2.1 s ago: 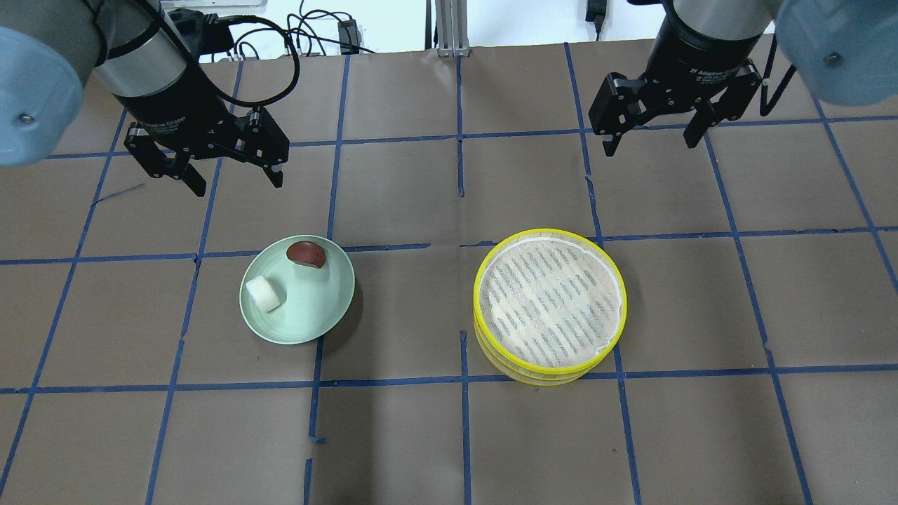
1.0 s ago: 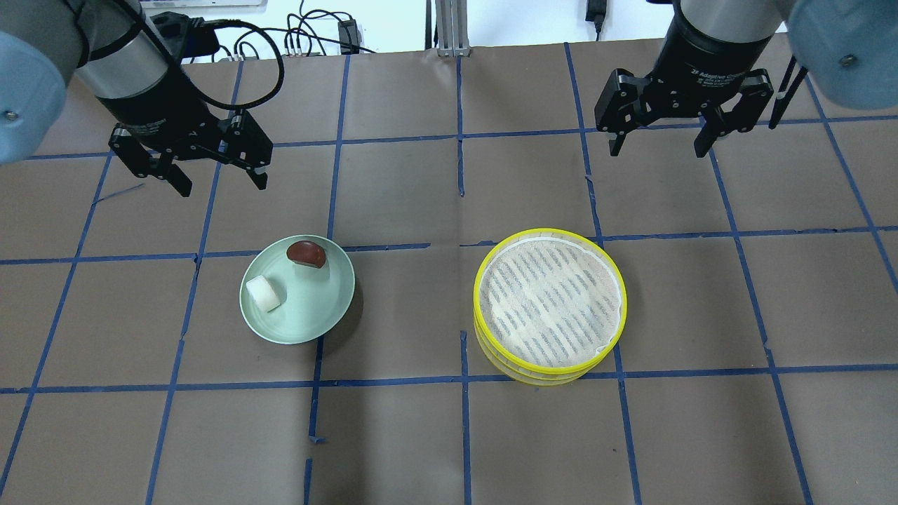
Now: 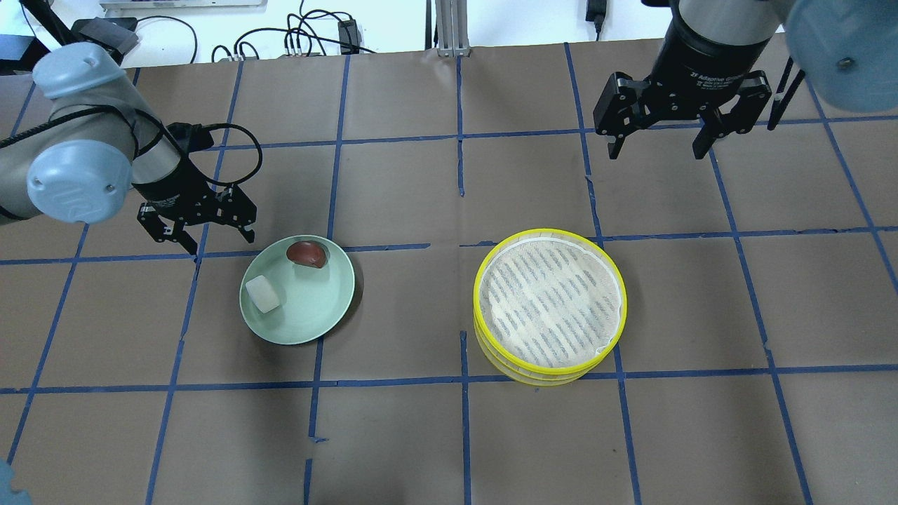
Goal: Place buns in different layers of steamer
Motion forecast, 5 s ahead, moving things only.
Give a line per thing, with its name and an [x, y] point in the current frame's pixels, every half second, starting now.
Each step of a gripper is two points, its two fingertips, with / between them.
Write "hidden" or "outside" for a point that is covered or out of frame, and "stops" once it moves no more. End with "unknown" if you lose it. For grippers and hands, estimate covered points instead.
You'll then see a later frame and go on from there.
white bun: [262, 293] [262, 293] [262, 293] [266, 295] [269, 294] [262, 274] [262, 249] [268, 231] stops
robot's left gripper: [197, 250]/[250, 239] [221, 277]/[270, 263] [236, 284]/[284, 270] [247, 287]/[280, 278] [266, 283]/[266, 283] [258, 263]/[259, 263] [248, 238]/[249, 238] [259, 220]/[260, 220] stops
robot's right gripper: [615, 152]/[692, 153] [615, 152]/[693, 153] [616, 152]/[694, 153] [616, 153]/[694, 152] [617, 152]/[695, 151] [617, 152]/[695, 151] [618, 152]/[696, 151] [619, 152]/[697, 152] [602, 209]/[670, 205] [598, 267]/[654, 265] [602, 276]/[649, 274]

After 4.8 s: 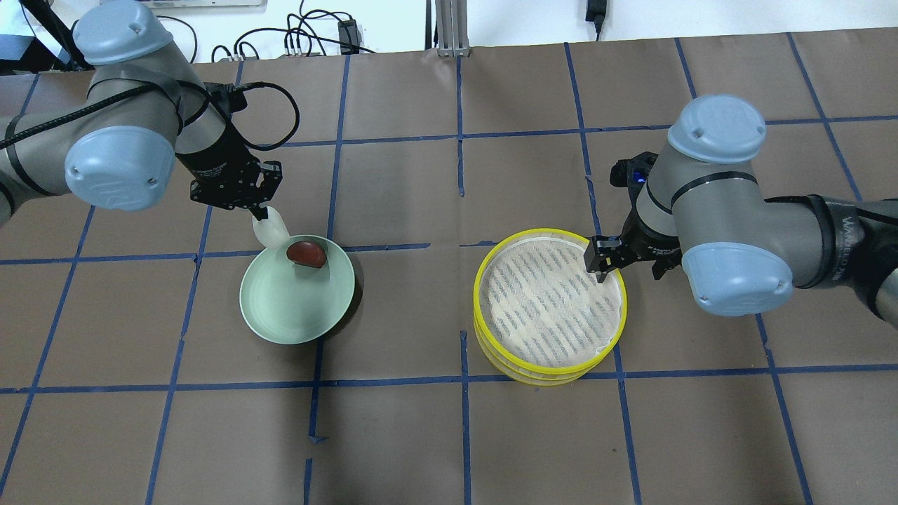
white bun: [269, 227] [273, 229] [276, 230] [304, 231] [368, 238] [454, 248] [488, 260] [499, 268] [508, 275] hidden hidden
yellow steamer layer with liner: [549, 303] [548, 294] [548, 289] [603, 254] [692, 242] [705, 249] [685, 250] [654, 251] [616, 251] [555, 264] [536, 277]
yellow slotted steamer layer: [546, 316] [540, 309] [533, 301] stops
robot's left gripper: [263, 216]/[264, 215] [267, 218]/[268, 218] [268, 219]/[269, 219] [295, 219]/[295, 219] [361, 225]/[362, 224] [446, 234]/[447, 234] [502, 256]/[505, 254] [491, 259]/[524, 241] [374, 212]/[424, 194] [272, 214]/[322, 199] [255, 245]/[302, 230]
robot's right gripper: [600, 275]/[653, 273] [607, 279]/[633, 278] [614, 280]/[620, 280] [667, 247]/[673, 247] [767, 237]/[773, 237] [780, 242]/[786, 242] [779, 244]/[785, 244] [769, 243]/[775, 243] [686, 234]/[691, 233] [618, 245]/[624, 244] [601, 259]/[606, 258]

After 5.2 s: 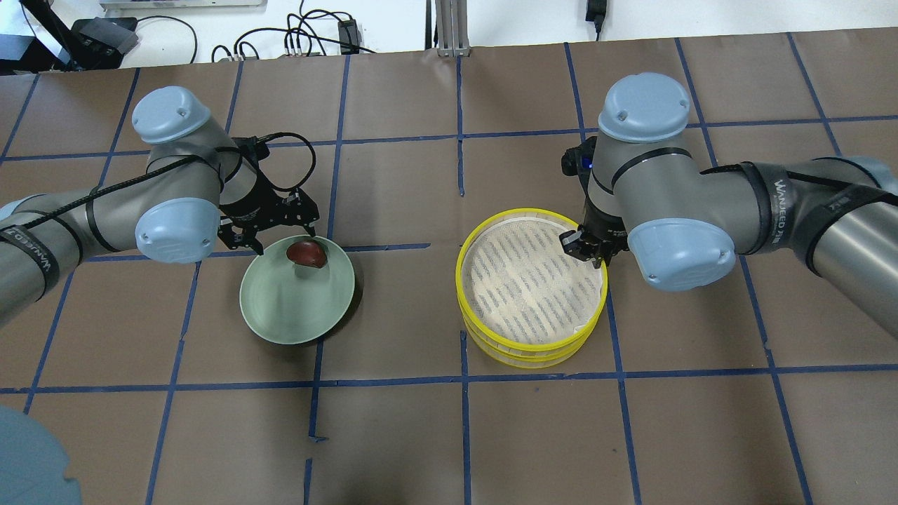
brown bun: [306, 254] [306, 254] [306, 254] [306, 254] [309, 254] [308, 246] [310, 234] [390, 219] [477, 251] [494, 284] [493, 293]
robot's left gripper: [264, 250]/[311, 233] [279, 256]/[326, 239] [281, 258]/[327, 241] [283, 257]/[326, 242] [297, 254]/[314, 249] [302, 246]/[306, 245] [299, 233]/[303, 232] [379, 218]/[383, 215] [473, 251]/[478, 248] [499, 272]/[526, 253] [470, 248]/[526, 224]
robot's right gripper: [597, 261]/[602, 260] [598, 265]/[603, 264] [603, 264]/[609, 263] [604, 265]/[609, 264] [599, 266]/[616, 262] [595, 209]/[657, 199] [619, 168]/[694, 158] [623, 155]/[700, 147] stops

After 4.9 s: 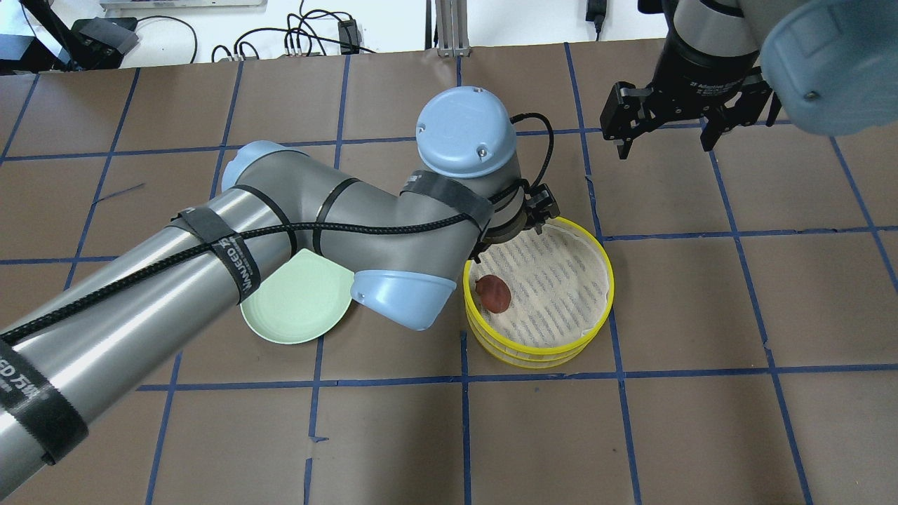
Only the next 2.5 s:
robot's left gripper: [479, 256]/[533, 229] [381, 200]/[439, 193] [249, 180]/[309, 170] [157, 201]/[229, 190] [144, 214]/[220, 203] [146, 215]/[221, 205]

